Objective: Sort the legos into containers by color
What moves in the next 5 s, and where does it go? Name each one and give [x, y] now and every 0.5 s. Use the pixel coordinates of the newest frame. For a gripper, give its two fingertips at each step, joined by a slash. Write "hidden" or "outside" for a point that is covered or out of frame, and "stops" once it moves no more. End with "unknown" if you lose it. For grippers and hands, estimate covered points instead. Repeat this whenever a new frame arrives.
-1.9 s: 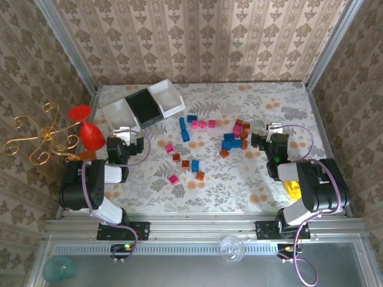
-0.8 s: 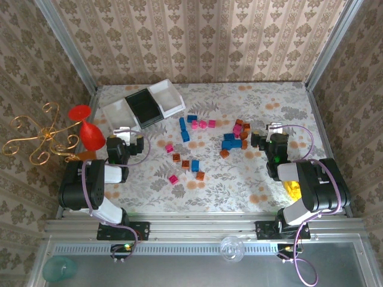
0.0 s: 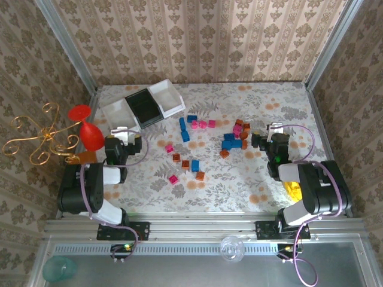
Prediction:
white and black three-bin container: [144, 108] [144, 108] [144, 108] [145, 108] [161, 102] [179, 101] [186, 99] [187, 96] [190, 95] stops
blue lego brick: [192, 118] [192, 118] [192, 118] [192, 118] [192, 118] [197, 120] [202, 121] stops
red plastic goblet: [87, 128] [80, 114] [82, 123] [85, 124] stops
robot's left gripper: [115, 135]/[136, 135] [119, 114]/[137, 112] [127, 118]/[142, 115] [130, 116]/[140, 113] [144, 107]/[149, 106] [169, 103]/[173, 103] [172, 103]/[177, 103] [172, 97]/[177, 97] [176, 98]/[180, 98] [175, 99]/[186, 98] [167, 107]/[182, 106]
robot's right gripper: [258, 133]/[279, 133] [250, 116]/[270, 120] [239, 130]/[258, 132] [239, 132]/[258, 133] [238, 134]/[257, 136] [238, 134]/[257, 136] [236, 139]/[255, 141] [234, 140]/[252, 142] [233, 139]/[252, 141] [233, 139]/[252, 141] [217, 140]/[235, 138]

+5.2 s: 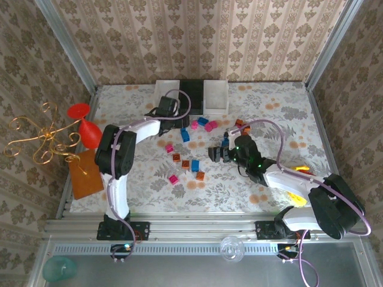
long blue lego brick: [183, 124] hidden hidden hidden hidden [169, 94] stops
blue lego brick: [186, 136] [186, 136] [186, 136] [186, 136] [186, 136] hidden hidden hidden hidden hidden [170, 101]
robot's left gripper: [173, 120]/[186, 120] [181, 123]/[188, 124] [171, 116]/[175, 116] [158, 88]/[162, 88] [158, 97]/[170, 97] [178, 133]/[191, 134] [181, 134]/[192, 135] [187, 133]/[192, 134] [165, 112]/[171, 112] [163, 94]/[169, 94] [158, 96]/[170, 95]
robot's right gripper: [211, 148]/[229, 142] [206, 153]/[223, 145] [206, 154]/[223, 146] [207, 153]/[224, 145] [207, 152]/[225, 145] [211, 150]/[230, 143] [212, 151]/[231, 144] [212, 151]/[231, 144] [208, 151]/[226, 143] [192, 134]/[211, 125] [197, 132]/[217, 123]

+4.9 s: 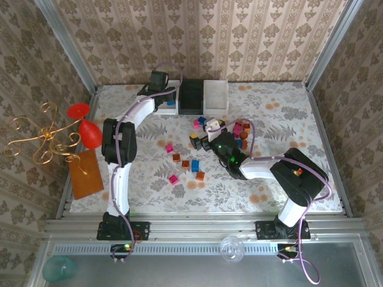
pink lego brick: [169, 148] [169, 148] hidden hidden hidden [176, 117] [186, 95] [190, 96] stops
robot's left gripper: [160, 92]/[171, 92] [158, 126]/[171, 127] [162, 146]/[174, 148] [165, 148]/[173, 149] [168, 142]/[173, 143] [171, 130]/[176, 130] [184, 97]/[189, 98] [183, 100]/[193, 102] [184, 124]/[195, 126] [190, 127]/[201, 128] [193, 124]/[201, 125]
robot's right gripper: [194, 132]/[213, 122] [203, 147]/[221, 137] [203, 158]/[220, 148] [203, 157]/[220, 147] [203, 157]/[220, 147] [203, 157]/[220, 147] [204, 157]/[220, 148] [207, 153]/[226, 145] [211, 154]/[229, 146] stops

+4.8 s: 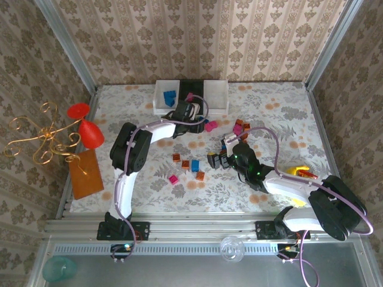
robot's left gripper: [193, 124]/[202, 126] [193, 125]/[198, 126] [192, 106]/[196, 107] [189, 91]/[199, 92] [177, 117]/[188, 119] [169, 153]/[182, 155] [173, 156]/[182, 157] [173, 154]/[180, 155] [185, 121]/[191, 121] [206, 93]/[211, 94] [205, 86]/[216, 89]
robot's right gripper: [211, 153]/[229, 145] [211, 153]/[229, 145] [210, 153]/[229, 145] [210, 153]/[229, 145] [211, 154]/[229, 146] [211, 155]/[229, 147] [210, 156]/[229, 147] [210, 156]/[228, 148] [213, 154]/[232, 147] [217, 149]/[237, 143] [219, 149]/[239, 143]

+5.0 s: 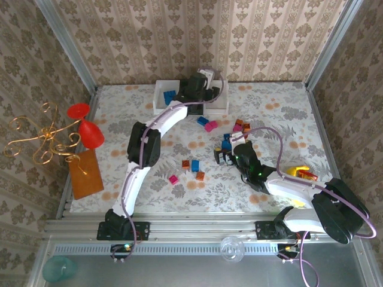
orange-brown lego brick: [200, 176] [200, 176] [200, 176] [200, 176] [206, 167] hidden hidden [221, 96] stops
robot's left gripper: [205, 86]/[216, 89] [178, 120]/[191, 124] [159, 153]/[173, 155] [160, 154]/[174, 155] [165, 148]/[180, 149] [172, 138]/[187, 140] [169, 138]/[184, 142] [168, 137]/[183, 141] [150, 136]/[167, 137] stops
robot's right gripper: [219, 149]/[239, 143] [210, 153]/[228, 145] [197, 180]/[209, 168] [198, 180]/[205, 171] [204, 170]/[208, 166] [212, 116]/[217, 115] [212, 92]/[224, 93] [203, 113]/[215, 111] [198, 124]/[210, 120] stops

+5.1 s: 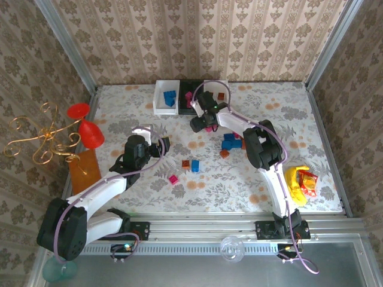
blue lego brick: hidden hidden hidden [178, 109] [170, 107] [163, 104] stops
robot's left gripper: [149, 137]/[166, 137] [145, 137]/[162, 137] [145, 137]/[162, 136] [141, 138]/[158, 137] [141, 138]/[158, 137] [143, 137]/[160, 137] [157, 139]/[172, 142] [163, 138]/[177, 142] [172, 140]/[185, 145] [172, 140]/[186, 145] [169, 138]/[183, 143]
robot's right gripper: [195, 127]/[206, 120] [188, 130]/[196, 124] [189, 127]/[193, 123] [175, 110]/[179, 108] [165, 93]/[171, 91] [164, 98]/[175, 95] [197, 122]/[210, 116] [202, 128]/[212, 123] [201, 131]/[209, 127] [203, 133]/[210, 129] [199, 127]/[203, 125]

